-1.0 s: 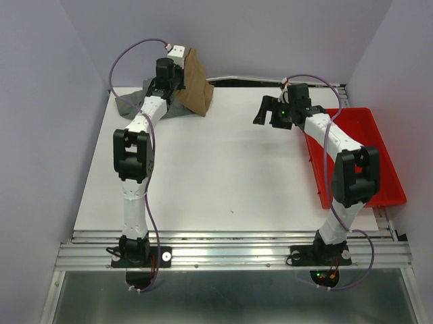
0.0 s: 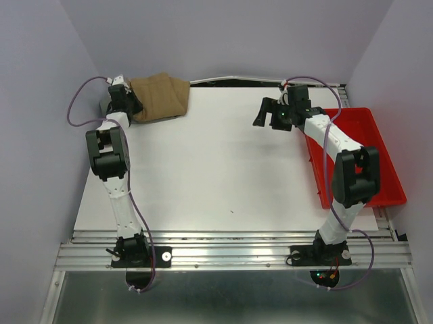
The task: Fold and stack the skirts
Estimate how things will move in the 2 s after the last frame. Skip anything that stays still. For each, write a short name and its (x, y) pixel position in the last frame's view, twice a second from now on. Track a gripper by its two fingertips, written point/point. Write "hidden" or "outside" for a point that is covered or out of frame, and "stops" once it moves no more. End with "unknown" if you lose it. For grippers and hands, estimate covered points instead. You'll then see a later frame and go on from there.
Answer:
robot's left gripper: (139, 106)/(142, 104) (122, 105)/(138, 100) (104, 74)/(120, 73) (135, 102)/(141, 102) (115, 106)/(134, 106)

